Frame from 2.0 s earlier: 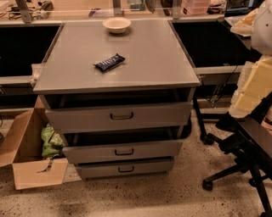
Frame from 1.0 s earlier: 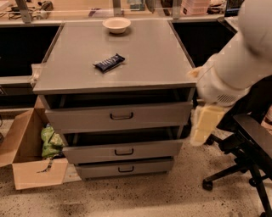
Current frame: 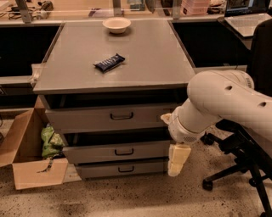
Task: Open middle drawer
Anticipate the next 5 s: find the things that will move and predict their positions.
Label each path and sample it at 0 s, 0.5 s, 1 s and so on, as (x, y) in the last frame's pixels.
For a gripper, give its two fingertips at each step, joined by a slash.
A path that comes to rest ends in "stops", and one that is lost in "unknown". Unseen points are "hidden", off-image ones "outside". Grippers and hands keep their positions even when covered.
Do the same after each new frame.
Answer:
gray drawer with black handle: (123, 145) (123, 145) (123, 145) (123, 145) (123, 145) (123, 145) (123, 145) (123, 146) (123, 147) (123, 150) (123, 151)
robot gripper: (161, 117)/(173, 175) (165, 131)/(173, 183) (167, 143)/(173, 186) (165, 142)/(171, 185) (160, 137)/(165, 178) (157, 136)/(162, 171) (155, 136)/(159, 168) (154, 142)/(157, 164) (154, 150)/(156, 156) (155, 155)/(156, 161) (156, 153)/(157, 165)

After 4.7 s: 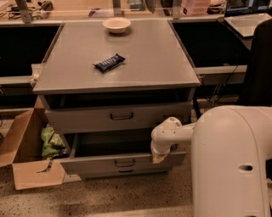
gray drawer with black handle: (123, 151) (123, 151) (123, 151) (123, 151) (123, 152) (123, 153) (123, 156) (124, 159) stops
robot gripper: (156, 156)/(156, 162) (156, 152)/(157, 167) (156, 147)/(158, 172) (156, 144)/(158, 175) (156, 151)/(158, 178) (156, 161)/(158, 179) (157, 167)/(158, 176) (158, 170)/(159, 177) (158, 172)/(159, 177) (158, 170)/(159, 180) (158, 167)/(160, 187)

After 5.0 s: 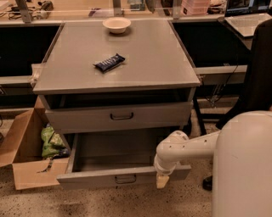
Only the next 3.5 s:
gray drawer with black handle: (124, 159) (124, 159) (124, 159) (124, 160) (124, 163) (124, 166) stops
robot gripper: (158, 167)/(160, 187) (158, 165)/(161, 190) (158, 163)/(161, 192) (158, 165)/(161, 193) (159, 175)/(161, 193) (159, 184)/(161, 194) (160, 187)/(161, 194) (160, 187)/(161, 194)

